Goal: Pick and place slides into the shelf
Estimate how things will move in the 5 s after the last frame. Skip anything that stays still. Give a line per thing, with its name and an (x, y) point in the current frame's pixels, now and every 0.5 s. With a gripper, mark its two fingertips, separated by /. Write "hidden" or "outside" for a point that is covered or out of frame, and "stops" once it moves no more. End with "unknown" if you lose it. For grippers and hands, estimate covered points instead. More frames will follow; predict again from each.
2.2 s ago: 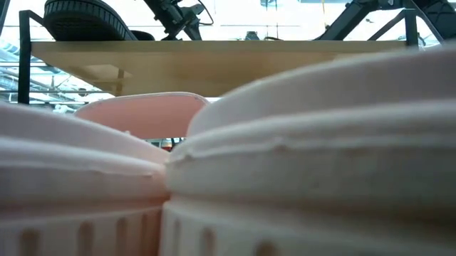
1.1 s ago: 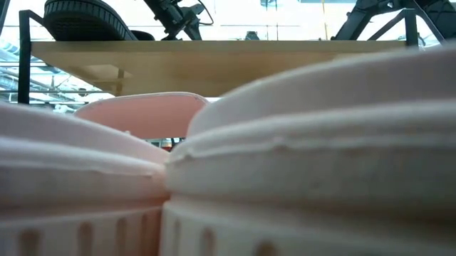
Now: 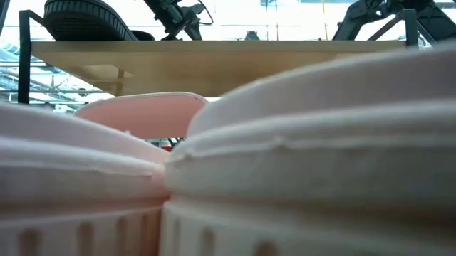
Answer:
black slide sandal: hidden hidden hidden hidden hidden hidden (257, 26) (259, 17) (258, 15) (254, 11) (251, 10)
left gripper: (201, 63)/(187, 68) (201, 63)/(187, 68) (201, 63)/(187, 68) (200, 63)/(186, 69) (200, 63)/(186, 69) (214, 44)/(202, 57) (230, 19)/(220, 35) (241, 0)/(232, 12) outside outside outside
right gripper: outside outside outside outside (274, 65)/(274, 74) (276, 41)/(276, 50) (279, 23)/(279, 32) (284, 15)/(282, 24) (283, 12)/(281, 22) (277, 10)/(276, 19) (272, 9)/(271, 19)

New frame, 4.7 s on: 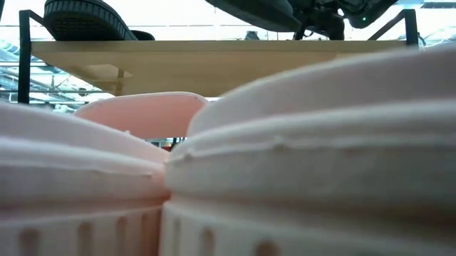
black slide sandal: (252, 9) (251, 11) (251, 8) (250, 7) (247, 7) (244, 8) (236, 6) (233, 0) (236, 0) (243, 0) (237, 0)
right gripper: (274, 9)/(273, 18) (271, 10)/(269, 19) (271, 8)/(269, 17) (270, 7)/(269, 16) (268, 6)/(267, 16) (266, 5)/(266, 16) (265, 1)/(264, 16) (266, 3)/(265, 9) (258, 0)/(259, 4) (271, 0)/(271, 1) outside

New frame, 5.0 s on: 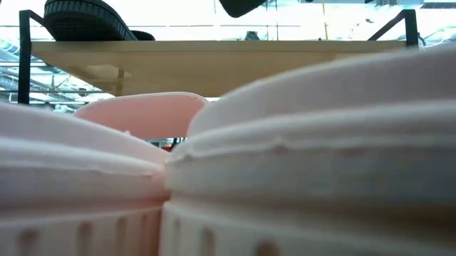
black slide sandal: (237, 0) (212, 14) (212, 16) (211, 16) (211, 16) (212, 16) (212, 16) (213, 18) (227, 6) (230, 6) (237, 4)
left gripper: outside (199, 0)/(199, 7) (199, 0)/(199, 4) (197, 0)/(197, 6) (199, 0)/(199, 8) (203, 0)/(203, 9) (204, 0)/(204, 10) (208, 4)/(208, 14) outside outside outside
right gripper: outside (271, 0)/(271, 0) (260, 0)/(260, 0) (260, 0)/(260, 0) (261, 0)/(261, 0) (256, 0)/(257, 4) (250, 0)/(252, 15) (249, 3)/(254, 17) (251, 1)/(260, 11) (253, 0)/(259, 0) (254, 0)/(259, 0)

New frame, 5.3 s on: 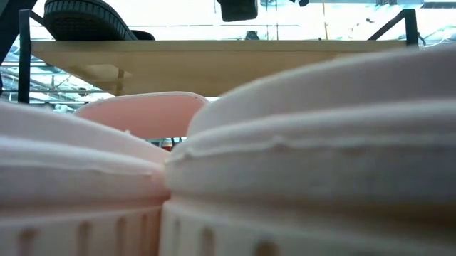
right gripper: (249, 0)/(254, 0) (247, 0)/(252, 0) (244, 0)/(249, 0) stops

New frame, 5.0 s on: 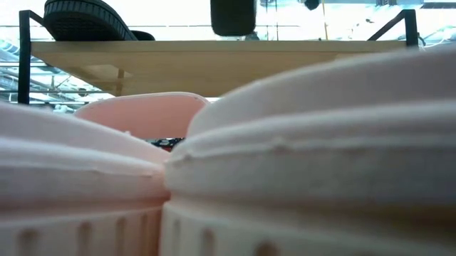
black slide sandal: (233, 9) (225, 6) (195, 12) (192, 16) (177, 16) (170, 16) (159, 17) (148, 18) (142, 18) (139, 18) (135, 18)
black slide sandal: (93, 22) (93, 22) (93, 22) (93, 22) (93, 22) (86, 22) (77, 20) (68, 19) (62, 19) (58, 19) (55, 19)
wooden shelf with black frame: (218, 68) (218, 68) (218, 68) (218, 68) (218, 68) (212, 68) (205, 68) (197, 68) (193, 67) (191, 67) (189, 67)
right gripper: (246, 0)/(247, 0) (242, 0)/(244, 0) (215, 0)/(217, 0) (210, 4)/(212, 14) (199, 21)/(202, 31) (194, 28)/(198, 37) (188, 33)/(192, 40) (184, 35)/(189, 42) (182, 33)/(187, 42) (178, 30)/(186, 41) (174, 26)/(184, 41)

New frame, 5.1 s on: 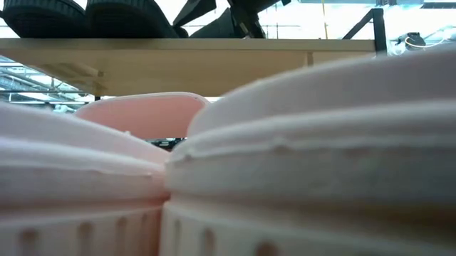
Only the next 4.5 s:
right gripper: (173, 26)/(184, 41) (176, 30)/(189, 41) (178, 27)/(188, 41) (192, 5)/(199, 17) outside outside outside outside (354, 54)/(363, 55) outside

